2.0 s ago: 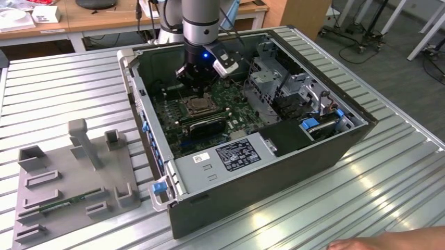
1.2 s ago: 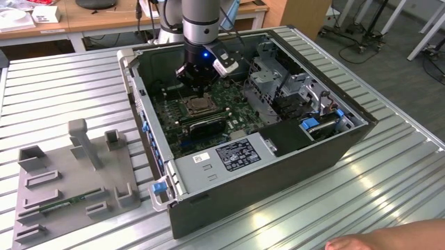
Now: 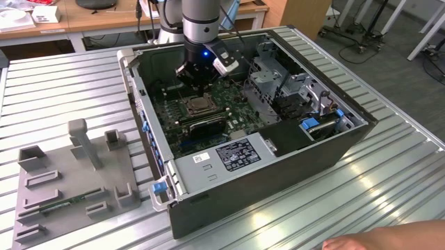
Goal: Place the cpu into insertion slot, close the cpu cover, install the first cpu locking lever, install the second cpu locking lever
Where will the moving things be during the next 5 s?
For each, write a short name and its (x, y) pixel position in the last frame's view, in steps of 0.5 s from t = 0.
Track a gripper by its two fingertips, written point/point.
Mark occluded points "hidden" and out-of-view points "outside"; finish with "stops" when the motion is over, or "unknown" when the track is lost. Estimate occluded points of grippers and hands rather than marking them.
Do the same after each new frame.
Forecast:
gripper: (201, 96)/(201, 96) (200, 96)/(200, 96) (198, 96)/(198, 97) (195, 97)/(195, 97) (191, 98)/(191, 98) (186, 100)/(186, 100) (182, 101)/(182, 101) (181, 101)/(181, 101) (181, 100)/(180, 100) (180, 97)/(180, 97) (180, 94)/(180, 94)

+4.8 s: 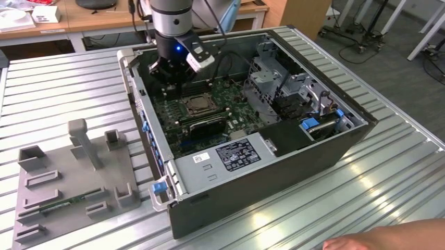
gripper: (180, 95)/(180, 95) (180, 94)/(180, 94) (177, 95)/(177, 95) (175, 94)/(175, 94) (174, 93)/(174, 93) (173, 91)/(173, 91) (172, 90)/(172, 90) (171, 88)/(171, 88) stops

